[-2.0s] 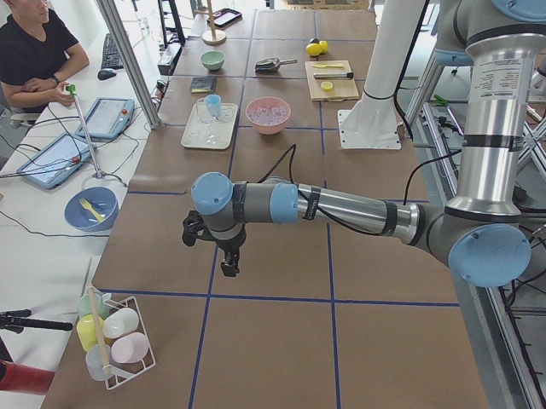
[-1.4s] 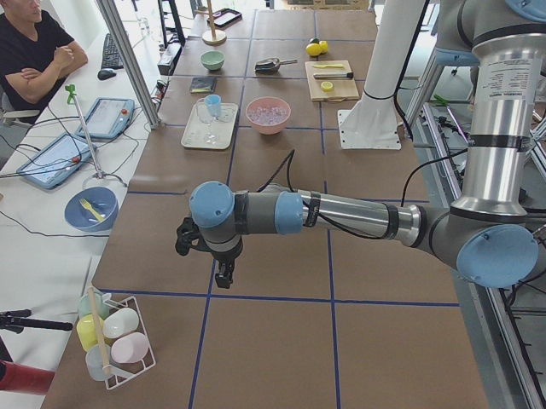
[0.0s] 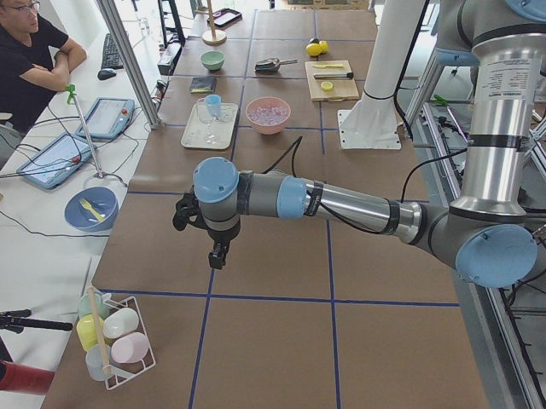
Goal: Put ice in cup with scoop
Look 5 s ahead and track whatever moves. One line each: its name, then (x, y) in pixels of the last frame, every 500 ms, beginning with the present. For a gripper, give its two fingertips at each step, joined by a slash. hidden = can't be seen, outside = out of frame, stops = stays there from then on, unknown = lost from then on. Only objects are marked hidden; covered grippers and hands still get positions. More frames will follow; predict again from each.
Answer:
robot's left gripper: (221, 260)/(233, 231) (221, 207)/(243, 190) (245, 162)/(269, 160) (257, 137)/(278, 139) stops
robot's right gripper: (276, 8)/(274, 1) (278, 11)/(274, 5) (283, 16)/(280, 11) (285, 29)/(282, 23) (294, 39)/(292, 34) (298, 50)/(297, 43) (295, 60)/(295, 52) (291, 67)/(291, 58) (291, 69)/(291, 62) (291, 65)/(291, 63) (295, 58)/(294, 57)

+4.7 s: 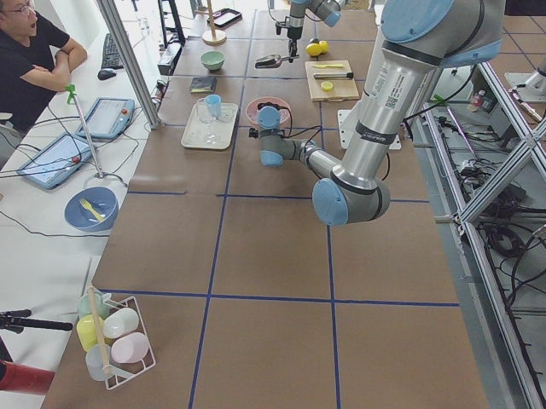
metal scoop: (272, 61) (275, 61) (276, 63) (274, 67) (272, 72) (271, 76) (270, 82) (274, 87) (277, 91) (279, 96) (276, 97)
robot's right gripper: (293, 62)/(292, 60) (298, 56)/(296, 55) (297, 60)/(295, 59) (294, 64)/(292, 62) (292, 60)/(289, 58) (290, 59)/(287, 57) (287, 60)/(283, 58) (288, 62)/(284, 60) (293, 69)/(288, 68) (287, 75)/(283, 74) (284, 77)/(280, 75)

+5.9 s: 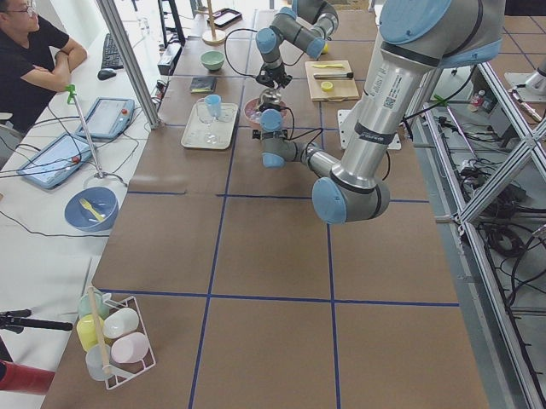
metal scoop: (270, 99) (272, 100) (273, 102) (274, 102) (275, 103) (269, 96) (260, 86) (249, 78) (229, 80) (228, 78) (227, 76)
robot's right gripper: (286, 86)/(283, 85) (288, 89)/(284, 88) (290, 92)/(287, 90) (291, 97)/(288, 95) (293, 97)/(290, 96) (295, 97)/(292, 95) (288, 83)/(285, 81) (270, 75)/(268, 72) (256, 74)/(254, 72) (253, 66)/(251, 64) (251, 62)/(248, 59)

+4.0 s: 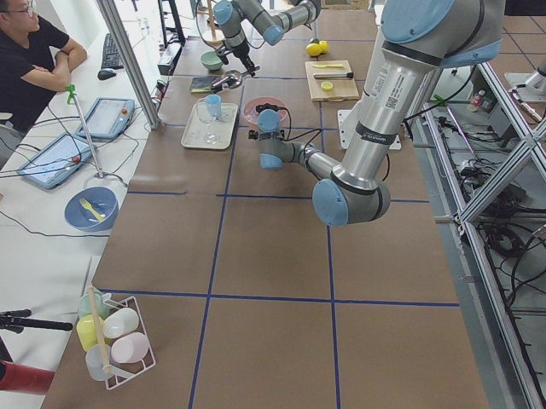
metal scoop: (229, 80) (228, 78) (227, 76) (226, 76) (227, 76) (229, 74) (241, 59) (253, 51) (263, 54) (267, 58) (269, 62)
robot's right gripper: (256, 74)/(254, 72) (253, 66)/(251, 64) (251, 62)/(248, 59) (249, 60)/(246, 58) (247, 57)/(244, 55) (250, 56)/(247, 54) (267, 50)/(265, 48) (276, 54)/(276, 51) (287, 57)/(287, 55) (293, 62)/(293, 60) (293, 66)/(293, 64)

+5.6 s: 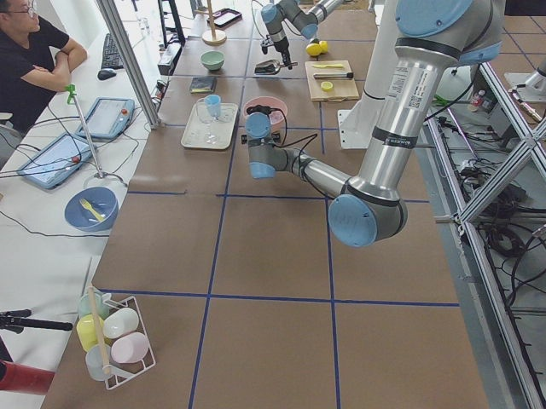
robot's left gripper: (251, 142)/(272, 142) (251, 142)/(273, 141) (251, 141)/(273, 140) (251, 141)/(272, 140) (251, 141)/(272, 141) (248, 144)/(270, 143) (228, 168)/(250, 163) (229, 232)/(251, 220) (219, 272)/(234, 249) (213, 270)/(221, 242) (215, 268)/(222, 238)
robot's right gripper: (293, 69)/(293, 66) (295, 69)/(295, 66) (295, 69)/(295, 66) (295, 68)/(295, 66) (294, 69)/(295, 66) (289, 66)/(290, 57) (276, 48)/(279, 40) (267, 30)/(268, 23) (265, 14)/(264, 7) (265, 11)/(265, 3) (264, 10)/(263, 2)

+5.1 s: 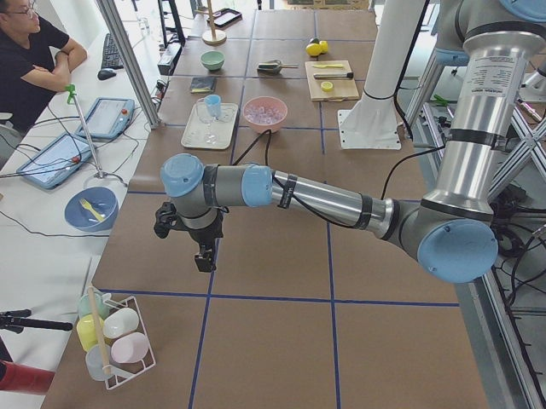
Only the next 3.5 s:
robot's left gripper: (213, 268)/(220, 239) (209, 279)/(217, 250) (210, 288)/(218, 258) (213, 291)/(221, 261) (213, 290)/(221, 260) (213, 289)/(221, 259) (212, 288)/(220, 258) (210, 285)/(218, 255)

